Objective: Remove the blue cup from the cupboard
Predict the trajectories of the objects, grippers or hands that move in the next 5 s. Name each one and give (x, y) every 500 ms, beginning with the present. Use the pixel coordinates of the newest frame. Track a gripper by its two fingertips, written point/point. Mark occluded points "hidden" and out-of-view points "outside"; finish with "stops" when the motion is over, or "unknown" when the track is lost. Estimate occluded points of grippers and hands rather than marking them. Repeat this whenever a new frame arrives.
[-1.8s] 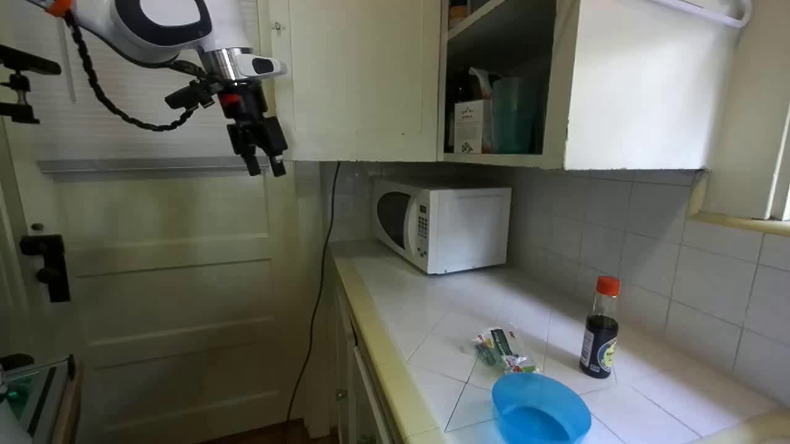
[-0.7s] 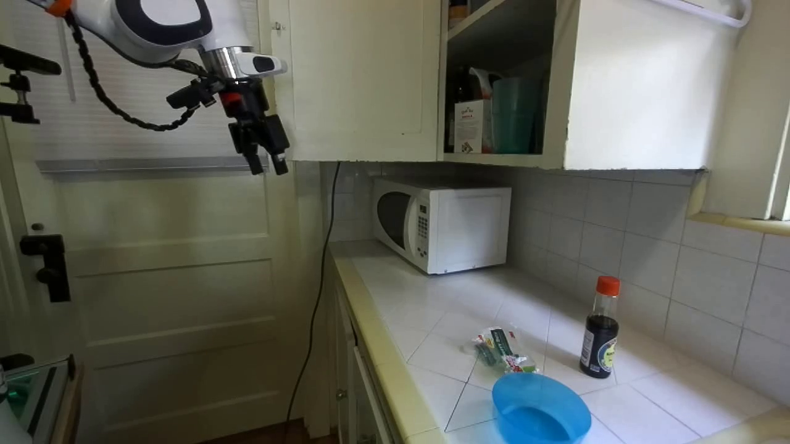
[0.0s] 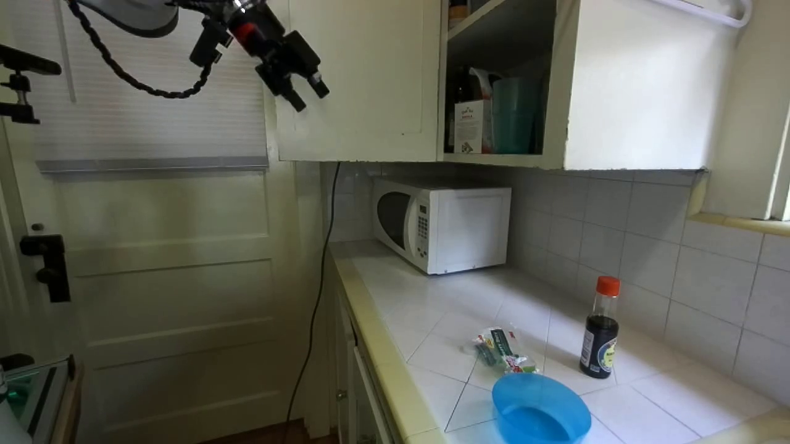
gripper: (325, 96)/(304, 110) outside/(324, 11) outside outside outside outside outside outside outside outside (509, 5)/(473, 37)

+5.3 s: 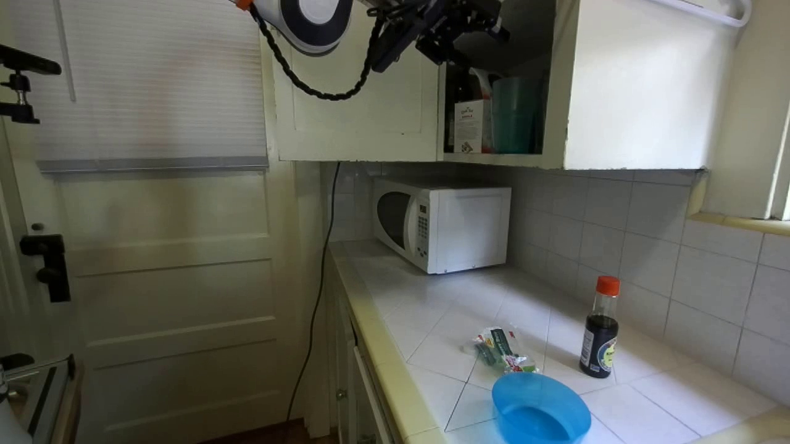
gripper: (505, 41)/(470, 67) (501, 78)/(467, 96) (497, 79)/(464, 95) (505, 88)/(471, 102) (517, 123)/(482, 135) (516, 125)/(482, 136) (529, 133)/(493, 142) (533, 143)/(496, 151) stops

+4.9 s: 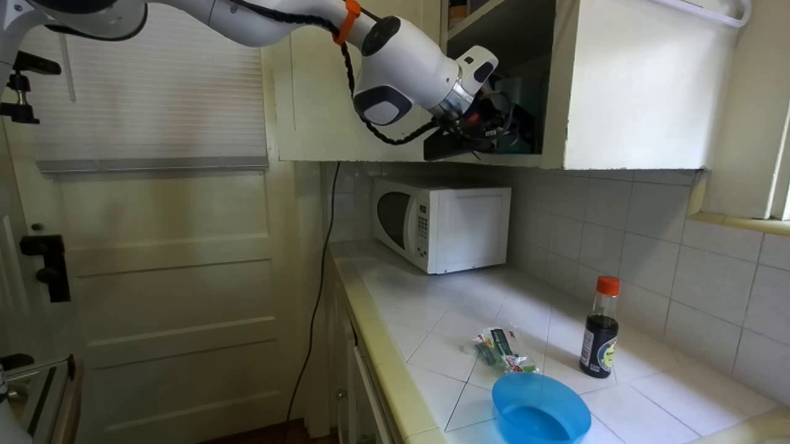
translucent teal cup: (513, 115) (512, 115) (511, 115) (507, 113) (497, 108) (479, 115) (458, 139) (441, 167) (452, 206) (462, 246) (480, 248)
gripper: (531, 141)/(494, 150) (532, 143)/(502, 150) (532, 143)/(502, 150) (524, 142)/(495, 150) (510, 143)/(481, 150) (496, 134)/(468, 144) (466, 176)/(439, 182) (449, 198)/(424, 198) (457, 232)/(434, 226) (466, 288)/(444, 277) (473, 290)/(451, 280)

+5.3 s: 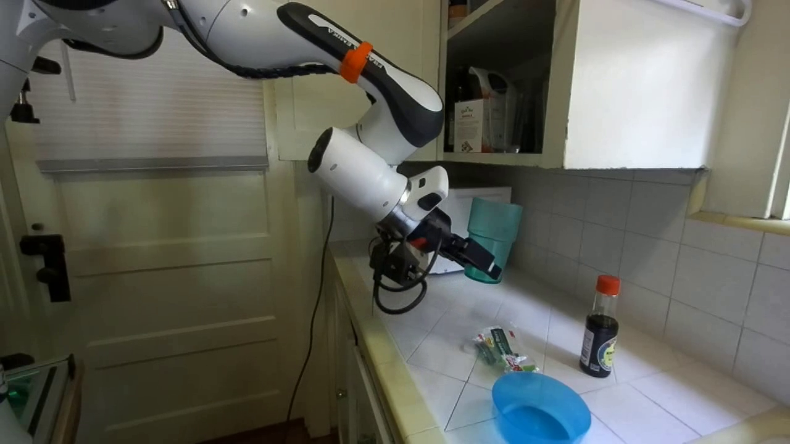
translucent teal cup: (491, 239) (483, 255) (477, 267) (477, 275) (478, 283) (478, 287) (479, 287) (486, 283) (493, 278) (498, 282) (500, 289)
gripper: (496, 274)/(471, 267) (487, 287)/(465, 281) (482, 297)/(460, 291) (482, 305)/(458, 297) (483, 314)/(458, 305) (483, 318)/(458, 308) (481, 318)/(456, 307) (481, 318)/(457, 306) (496, 304)/(474, 294) (502, 313)/(480, 303) (503, 321)/(481, 312)

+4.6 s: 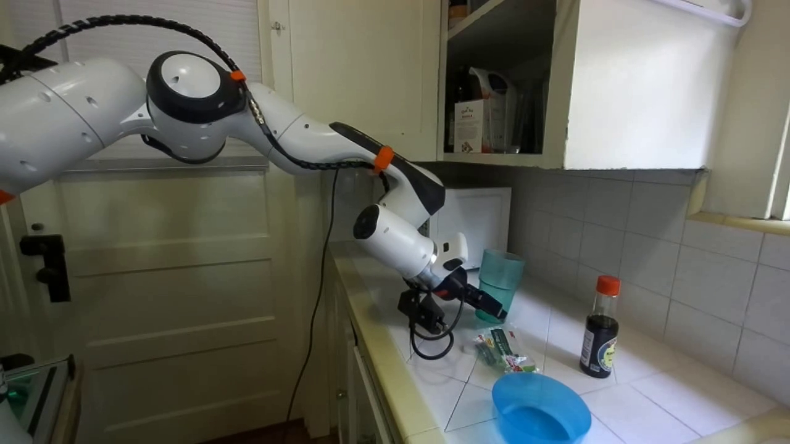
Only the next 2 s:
gripper: (502, 316)/(480, 307) (504, 321)/(481, 311) (501, 324)/(474, 312) (474, 329)/(453, 315) (427, 327)/(403, 317)

